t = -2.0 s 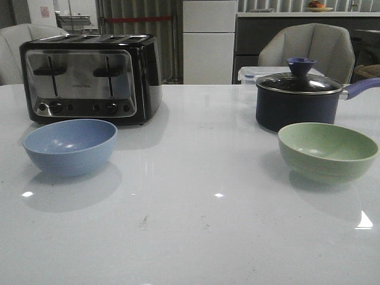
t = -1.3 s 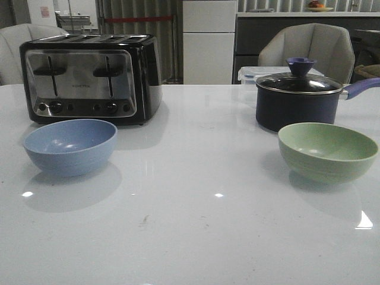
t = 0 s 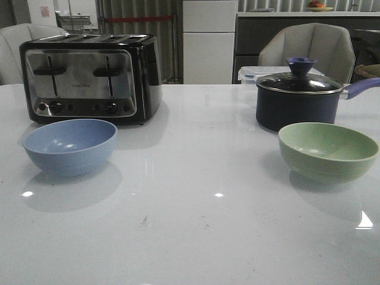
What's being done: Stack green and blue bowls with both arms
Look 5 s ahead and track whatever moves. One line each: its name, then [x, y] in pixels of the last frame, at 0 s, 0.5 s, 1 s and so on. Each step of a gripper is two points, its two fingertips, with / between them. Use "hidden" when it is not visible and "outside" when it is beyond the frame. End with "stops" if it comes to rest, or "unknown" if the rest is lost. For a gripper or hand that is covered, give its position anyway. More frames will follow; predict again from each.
green bowl: [328, 153] [328, 153] [328, 153] [328, 153] [329, 153] [326, 153] [229, 120] [185, 174] [184, 183] [184, 186] [184, 186]
robot's right gripper: outside outside outside outside [362, 163]/outside [369, 158]/outside [263, 104]/[274, 104] [217, 168]/[227, 166] [209, 170]/[233, 165] [242, 102]/[270, 95] [366, 122]/outside

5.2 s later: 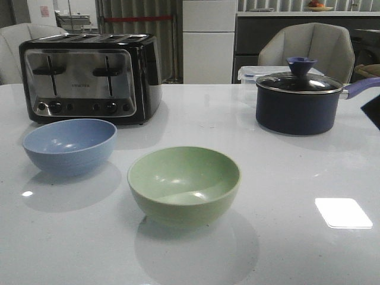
blue bowl: [70, 147] [70, 147] [68, 147] [61, 109] [138, 86] [181, 140] [183, 169] stops
robot's left gripper: outside outside/[25, 116] [28, 150]/[48, 152] [33, 106]/[40, 107] [108, 75]/[115, 75] [149, 129]/[156, 129] [146, 153]/[166, 155] [107, 45]/[131, 44] outside outside outside
robot's right gripper: [370, 123]/outside [367, 123]/outside [367, 123]/outside [367, 123]/outside [367, 123]/outside [367, 123]/outside [367, 123]/outside [371, 118]/outside outside outside outside

